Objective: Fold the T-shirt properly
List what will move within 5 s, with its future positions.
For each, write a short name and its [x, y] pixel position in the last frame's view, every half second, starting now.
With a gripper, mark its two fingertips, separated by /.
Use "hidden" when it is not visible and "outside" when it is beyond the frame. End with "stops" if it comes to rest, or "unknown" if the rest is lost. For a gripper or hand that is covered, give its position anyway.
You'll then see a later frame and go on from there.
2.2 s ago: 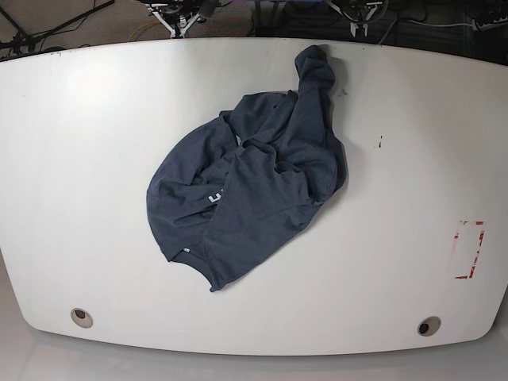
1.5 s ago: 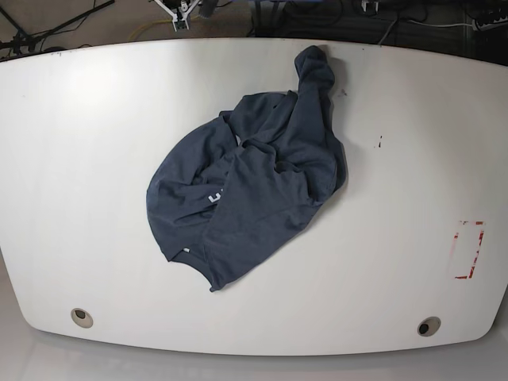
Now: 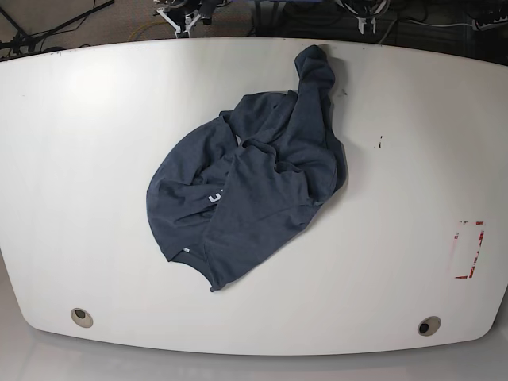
dark blue T-shirt: [249, 179] [249, 179] [249, 179] [249, 179] [249, 179] [249, 179] [249, 179] [249, 180] [251, 179] [258, 174] [265, 170]
robot's left gripper: [365, 7]/[349, 8] [372, 3]/[355, 3] outside outside [407, 32]/[379, 29] [391, 63]/[354, 50] [349, 77]/[317, 57] [339, 70]/[310, 49] [342, 74]/[340, 73] [376, 82]/[375, 81] [387, 81]/[385, 80]
robot's right gripper: [205, 23]/[193, 25] [199, 2]/[186, 3] outside outside [151, 14]/[136, 15] [149, 41]/[134, 41] [157, 44]/[142, 42] [159, 45]/[145, 43] [164, 97]/[149, 95] [203, 170]/[175, 170] [217, 204]/[192, 203]

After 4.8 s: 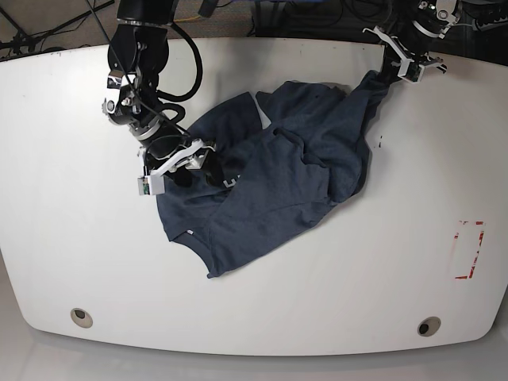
robot's right gripper: [216, 187]/[191, 187] [222, 222]/[199, 218] [239, 230]/[217, 225] [237, 238]/[216, 232] [243, 253]/[221, 246] [216, 247]/[195, 238] [241, 245]/[220, 235] [249, 252]/[227, 244] [256, 250]/[234, 242] [261, 254]/[240, 246] [258, 248]/[242, 241]

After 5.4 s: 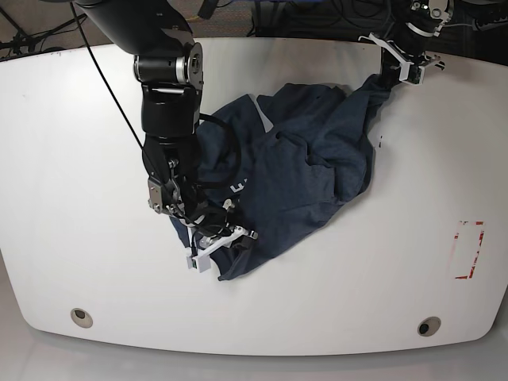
dark blue T-shirt: [270, 172] [278, 164] [273, 154] [268, 186] [300, 246] [357, 325] [247, 278] [254, 218] [268, 185] [272, 181] [273, 179]
robot's left gripper: [387, 85]/[386, 85] [412, 95]/[411, 95] [430, 132]/[429, 132] [447, 205]/[445, 204] [497, 297]/[496, 296] outside [476, 260]/[474, 260] [427, 148]/[426, 147] [441, 93]/[439, 93] [450, 96]/[449, 96] [448, 96]/[447, 96]
robot's right gripper: [248, 249]/[247, 249] [196, 229]/[196, 229] [160, 223]/[159, 223] [128, 288]/[127, 288] [103, 374]/[102, 374] outside [70, 305]/[69, 305] [97, 191]/[97, 191] [111, 132]/[110, 132] [114, 127]/[113, 127] [130, 120]/[130, 120]

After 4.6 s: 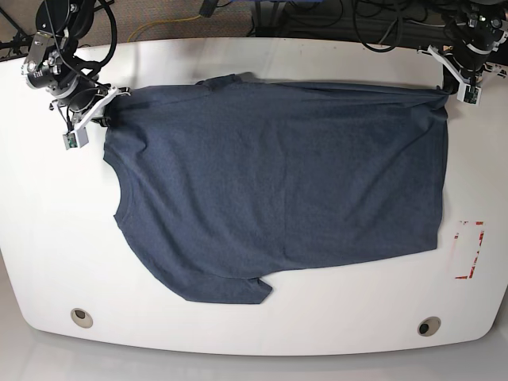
dark blue T-shirt: [272, 181] [273, 179] [273, 184] [271, 201] [269, 205] stops
robot's left gripper: [451, 95]/[450, 94] [446, 97]/[445, 97] [445, 125]/[444, 125] [461, 177]/[459, 176] [445, 182]/[444, 182] [464, 190]/[437, 184] [453, 173]/[427, 167] [454, 170]/[428, 164] [454, 170]/[429, 164] [454, 165]/[428, 158] [454, 169]/[429, 163]
robot's right gripper: [114, 127]/[113, 127] [131, 120]/[130, 120] [128, 145]/[127, 146] [123, 184]/[122, 184] [137, 192]/[126, 191] [149, 157]/[119, 156] [182, 138]/[155, 134] [195, 135]/[186, 135] [192, 158]/[191, 159] [184, 210]/[177, 212] [144, 197]/[116, 205]

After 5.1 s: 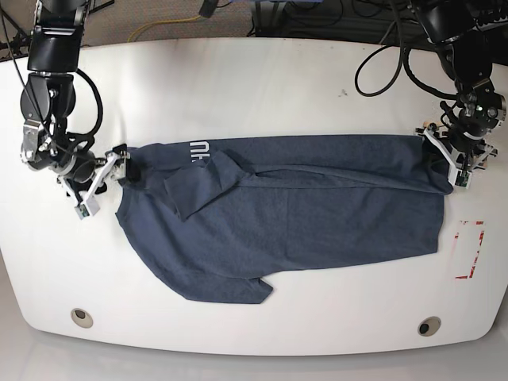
dark blue T-shirt: [271, 208] [271, 208] [271, 195] [266, 172] [259, 157] stops
robot's left gripper: [455, 175]/[429, 169] [444, 181]/[418, 176] [431, 169]/[425, 168] [430, 131]/[424, 128] [443, 126]/[421, 116] [419, 153]/[396, 141] [416, 134]/[394, 124] [418, 141]/[396, 131] [437, 182]/[413, 173] [437, 183]/[413, 174] [447, 187]/[421, 179]
robot's right gripper: [139, 183]/[110, 192] [140, 162]/[111, 171] [137, 159]/[135, 160] [116, 115]/[113, 116] [118, 108]/[82, 118] [153, 126]/[127, 138] [154, 122]/[140, 129] [122, 169]/[108, 174] [126, 214]/[101, 218] [143, 230]/[120, 231] [154, 226]/[145, 227]

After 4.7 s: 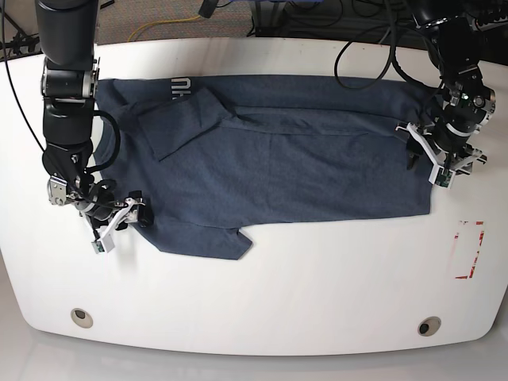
dark blue T-shirt: [259, 157] [259, 157] [259, 157] [259, 157] [259, 157] [263, 163] [268, 171] [265, 152] [266, 144] stops
robot's left gripper: [438, 183]/[414, 174] [461, 201]/[427, 196] [468, 213]/[437, 217] [443, 211]/[414, 216] [412, 219]/[403, 219] [425, 240]/[423, 240] [424, 235]/[423, 235] [418, 203]/[416, 202] [425, 183]/[423, 182] [452, 201]/[429, 191] [423, 187]/[401, 176]
robot's right gripper: [150, 227]/[128, 229] [150, 226]/[145, 227] [148, 227]/[147, 227] [149, 227]/[147, 227] [148, 227]/[147, 227] [149, 244]/[148, 244] [128, 238]/[127, 239] [127, 193]/[125, 194] [129, 154]/[124, 156] [129, 177]/[97, 190] [162, 199]/[135, 208]

